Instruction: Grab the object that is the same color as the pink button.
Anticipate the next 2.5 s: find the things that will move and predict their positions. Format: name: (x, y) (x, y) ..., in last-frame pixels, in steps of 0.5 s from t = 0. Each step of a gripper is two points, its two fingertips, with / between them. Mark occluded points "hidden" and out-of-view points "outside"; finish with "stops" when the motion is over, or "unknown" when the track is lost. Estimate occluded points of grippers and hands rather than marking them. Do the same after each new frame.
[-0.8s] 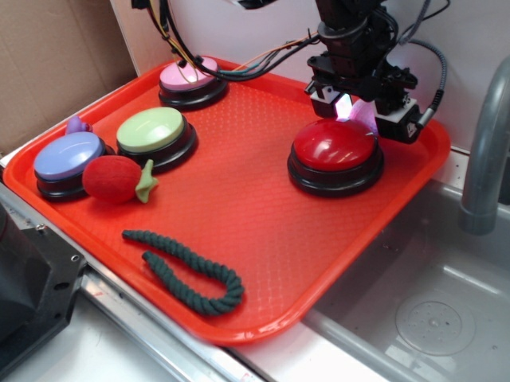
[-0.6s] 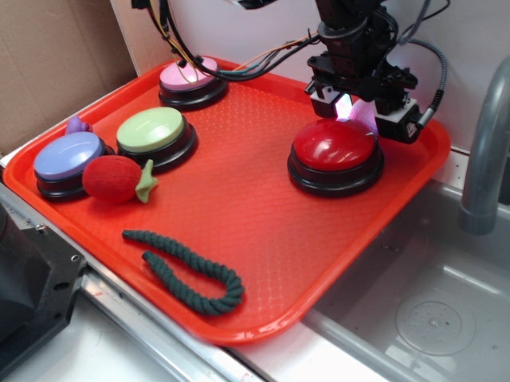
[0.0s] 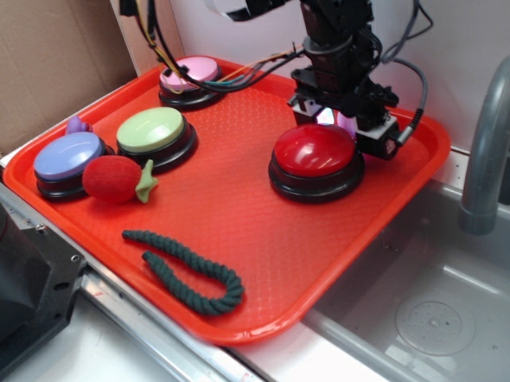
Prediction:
pink dimpled ball: (357, 121) (392, 125) hidden hidden (410, 137) hidden
robot's right gripper: (329, 132)/(381, 148) (308, 90)/(347, 98) (318, 89)/(345, 96) (372, 131)/(418, 151) (389, 138)/(435, 161) (395, 140)/(426, 154)

